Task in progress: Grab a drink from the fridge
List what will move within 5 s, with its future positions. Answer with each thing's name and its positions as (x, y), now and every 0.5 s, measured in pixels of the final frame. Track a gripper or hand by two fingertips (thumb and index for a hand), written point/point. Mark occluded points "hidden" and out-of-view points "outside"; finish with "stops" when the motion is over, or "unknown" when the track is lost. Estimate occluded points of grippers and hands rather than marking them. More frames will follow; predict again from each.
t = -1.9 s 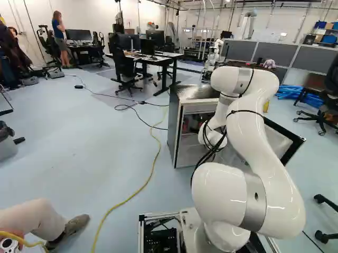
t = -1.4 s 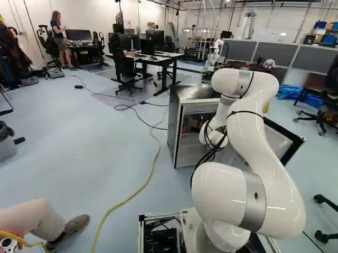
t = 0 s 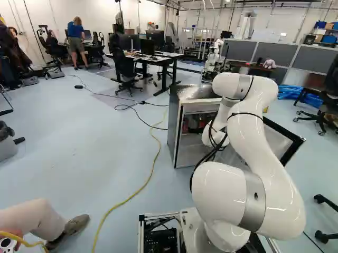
human hand: (5, 236)/(16, 249) (4, 238)/(18, 249) (3, 241)/(19, 248) (2, 242)/(20, 248) (2, 242)/(20, 247) (2, 242)/(20, 247) (3, 240)/(20, 247) (4, 238)/(20, 247) stops
robot's right gripper: (187, 127)/(200, 124) (186, 130)/(198, 126) (185, 130)/(197, 126) (184, 129)/(196, 125) (184, 129)/(195, 125) (184, 129)/(194, 125) (184, 129)/(192, 125) (183, 130)/(191, 126) (182, 129)/(190, 125) (180, 128)/(188, 123) (180, 127)/(187, 123)

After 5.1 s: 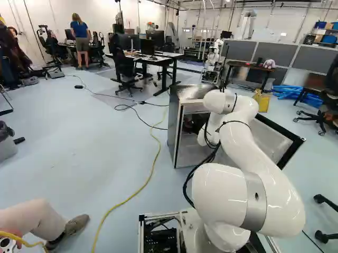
red soda can: (191, 126) (191, 126) (191, 126) (191, 127) (192, 127) (194, 128) (197, 129) (200, 130) (202, 135) (204, 135) (205, 134)
human hand: (4, 237)/(20, 247) (4, 237)/(20, 247) (4, 237)/(19, 247) (4, 237)/(19, 247) (4, 237)/(19, 247) (3, 237)/(17, 245) (2, 236)/(16, 243) (1, 236)/(14, 241) (9, 230)/(12, 251) stops
robot's right gripper: (181, 126)/(186, 123) (181, 126)/(185, 124) (182, 127)/(185, 125) (183, 128)/(187, 126) (185, 127)/(189, 125) (187, 125)/(191, 124) (191, 126)/(195, 125) (197, 129)/(202, 128) (199, 133)/(205, 133) (200, 134)/(206, 134) (202, 132)/(208, 132)

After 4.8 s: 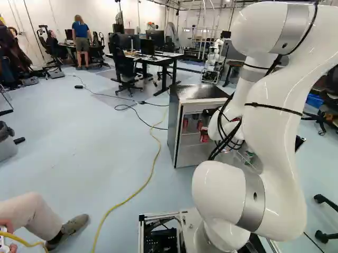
red soda can: (204, 135) (206, 132) (209, 130) (210, 127) (212, 124) (213, 120) (214, 117) (214, 113) (214, 108) (214, 101) (213, 94)
robot's right gripper: (201, 133)/(207, 132) (203, 131)/(210, 130) (205, 128)/(212, 128) (207, 125)/(214, 124) (208, 121)/(215, 121) (209, 118)/(216, 117) (210, 114)/(217, 114) (211, 111)/(218, 110) (211, 105)/(218, 105) (210, 98)/(217, 98) (209, 91)/(216, 91)

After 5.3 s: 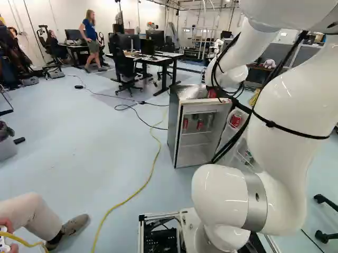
red soda can: (212, 91) (210, 89) (207, 88) (205, 86) (203, 86) (202, 85) (202, 85) (201, 85) (200, 86) (200, 87) (199, 90)
robot's right gripper: (209, 89)/(215, 88) (206, 87)/(213, 87) (204, 86)/(210, 85) (202, 84)/(208, 84) (201, 84)/(207, 84) (200, 84)/(206, 84) (199, 83)/(205, 84) (198, 83)/(205, 83) (198, 81)/(204, 81) (197, 85)/(203, 85) (196, 87)/(202, 87)

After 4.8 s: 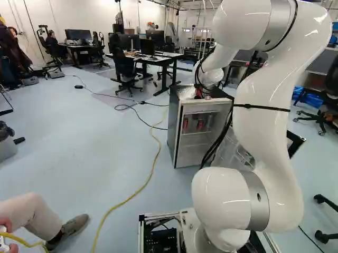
robot's right gripper: (196, 87)/(202, 87) (196, 87)/(202, 87) (196, 87)/(202, 87) (193, 87)/(207, 87) (192, 87)/(209, 88) (192, 88)/(209, 88) (189, 90)/(207, 90) (191, 91)/(210, 91) (197, 92)/(217, 93) (205, 92)/(227, 94) (213, 92)/(236, 94)

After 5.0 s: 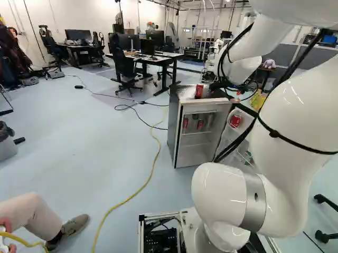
robot's right gripper: (213, 92)/(236, 94) (222, 92)/(245, 95) (229, 97)/(253, 101) (235, 101)/(259, 108) (242, 103)/(266, 113) (252, 105)/(277, 115) (261, 107)/(287, 118) (270, 110)/(297, 122) (280, 113)/(308, 126) (283, 116)/(311, 130) (280, 122)/(307, 136)

